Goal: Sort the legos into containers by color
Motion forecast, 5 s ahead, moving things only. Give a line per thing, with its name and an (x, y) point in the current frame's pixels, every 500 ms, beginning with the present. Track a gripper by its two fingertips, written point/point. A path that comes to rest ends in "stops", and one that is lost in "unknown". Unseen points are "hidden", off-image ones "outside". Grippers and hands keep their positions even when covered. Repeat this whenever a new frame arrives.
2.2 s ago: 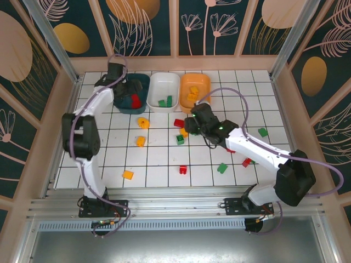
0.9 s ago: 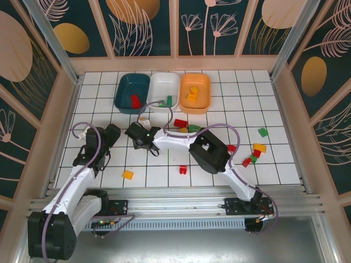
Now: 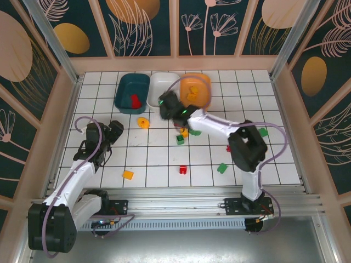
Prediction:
square green lego brick: (180, 140) (180, 140) (180, 140) hidden hidden hidden hidden hidden hidden hidden (163, 97)
robot's left gripper: (107, 139)/(118, 125) (123, 148)/(131, 136) (131, 139)/(139, 127) (143, 135)/(152, 125) (142, 136)/(152, 126) (136, 135)/(147, 125) (117, 140)/(127, 127) (114, 160)/(121, 145) (117, 172)/(124, 157) (124, 176)/(129, 161) (126, 180)/(131, 166)
robot's right gripper: (164, 111)/(170, 110) (192, 92)/(201, 93) (195, 98)/(207, 99) (175, 137)/(187, 135) (175, 140)/(182, 139) (172, 133)/(177, 132) (172, 99)/(177, 99) (163, 93)/(172, 92) (172, 104)/(182, 104) (185, 113)/(196, 114) (191, 116)/(202, 117)

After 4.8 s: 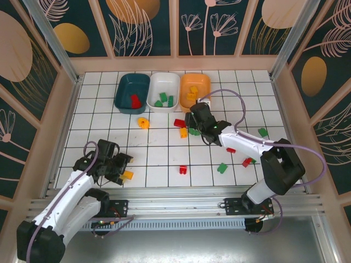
square orange lego brick: (128, 175) (128, 175) (128, 175) (134, 155) (163, 115) (187, 97) (196, 100) (199, 101) (199, 101) (199, 101) hidden
robot's left gripper: (126, 177)/(131, 162) (127, 180)/(131, 168) (128, 179)/(130, 173) (129, 173)/(132, 168) (158, 117)/(161, 112) (189, 92)/(193, 88) (192, 89)/(202, 81) (148, 100)/(160, 93) (137, 123)/(149, 116) (138, 122)/(150, 114) (121, 138)/(134, 126)
robot's right gripper: (190, 116)/(201, 117) (192, 116)/(204, 118) (192, 118)/(203, 120) (195, 117)/(206, 119) (217, 119)/(228, 123) (229, 126)/(240, 131) (227, 127)/(239, 132) (194, 131)/(208, 129) (193, 133)/(206, 129) (199, 126)/(205, 124) (166, 103)/(173, 101)

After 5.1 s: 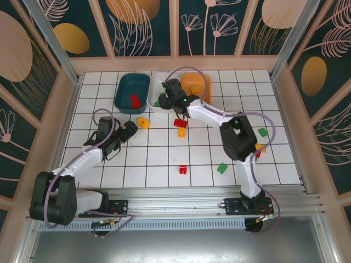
oblong orange lego brick: (182, 132) (182, 132) (182, 132) hidden hidden hidden (188, 101) stops
robot's left gripper: (121, 139)/(134, 128) (122, 137)/(133, 127) (123, 134)/(133, 124) (127, 137)/(136, 127) (129, 137)/(138, 127) (135, 138)/(143, 128) (148, 135)/(157, 127) (161, 156)/(175, 155) (171, 157)/(185, 157) (174, 159)/(190, 161) (175, 168)/(190, 171)
robot's right gripper: (163, 100)/(170, 99) (159, 94)/(170, 92) (179, 125)/(194, 126) (177, 132)/(187, 133) (177, 125)/(183, 125) (196, 101)/(201, 102) (196, 97)/(207, 99) (212, 122)/(224, 125) (214, 123)/(226, 127) (217, 126)/(230, 131) (219, 127)/(232, 132)

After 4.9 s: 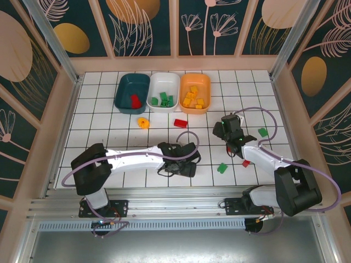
robot's left gripper: (175, 168)/(190, 171) (178, 169)/(188, 170) (181, 165)/(186, 166) (142, 95)/(147, 94) (135, 86)/(139, 84) (134, 89)/(143, 85) (129, 101)/(139, 94) (131, 130)/(140, 122) (119, 123)/(129, 114) (109, 139)/(121, 127) (113, 149)/(125, 138)
robot's right gripper: (219, 127)/(232, 131) (220, 127)/(232, 132) (220, 127)/(231, 131) (220, 128)/(231, 132) (223, 131)/(235, 135) (226, 133)/(239, 138) (226, 137)/(241, 145) (225, 145)/(236, 150) (226, 143)/(232, 146) (174, 113)/(181, 114) (137, 101)/(143, 100)

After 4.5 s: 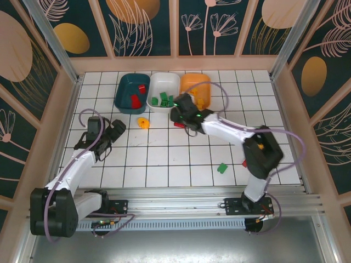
round orange lego piece: (143, 123) (143, 123) (143, 123) (143, 123) (142, 123) hidden hidden hidden hidden (192, 100) (192, 100)
robot's left gripper: (109, 139)/(121, 126) (113, 149)/(125, 137) (115, 151)/(128, 140) (120, 149)/(131, 136) (119, 149)/(129, 135) (117, 149)/(127, 136) (115, 139)/(126, 127) (130, 142)/(141, 132) (128, 137)/(140, 127) stops
robot's right gripper: (175, 114)/(182, 114) (137, 101)/(144, 100) (134, 91)/(146, 89) (144, 109)/(158, 103) (138, 128)/(150, 122) (140, 125)/(146, 122) (159, 100)/(167, 99) (191, 93)/(202, 94) (177, 109)/(189, 107) (174, 122)/(186, 117) (175, 124)/(186, 119)

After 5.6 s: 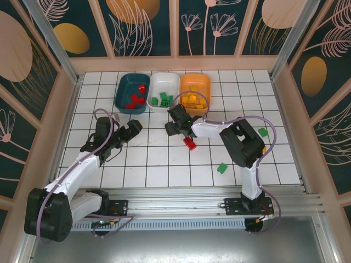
long red lego brick: (190, 143) hidden hidden hidden hidden (136, 104) stops
small green lego brick: (222, 168) (222, 168) (222, 168) (222, 168) (222, 168) (222, 168) (222, 168) (222, 168) (222, 168) hidden (167, 96)
robot's left gripper: (127, 136)/(140, 125) (129, 137)/(141, 127) (125, 136)/(137, 126) (110, 138)/(119, 124) (111, 139)/(121, 126) (115, 136)/(123, 123) (145, 137)/(155, 131) (146, 139)/(157, 133) (141, 137)/(153, 130) (126, 142)/(134, 130) (127, 140)/(135, 128)
robot's right gripper: (170, 128)/(181, 124) (182, 141)/(195, 137) (182, 139)/(187, 138) (136, 109)/(141, 107) (134, 95)/(145, 92) (141, 99)/(153, 96) (214, 143)/(229, 149) (219, 162)/(230, 170) (215, 160)/(220, 162) (170, 102)/(175, 102) (164, 86)/(174, 87)

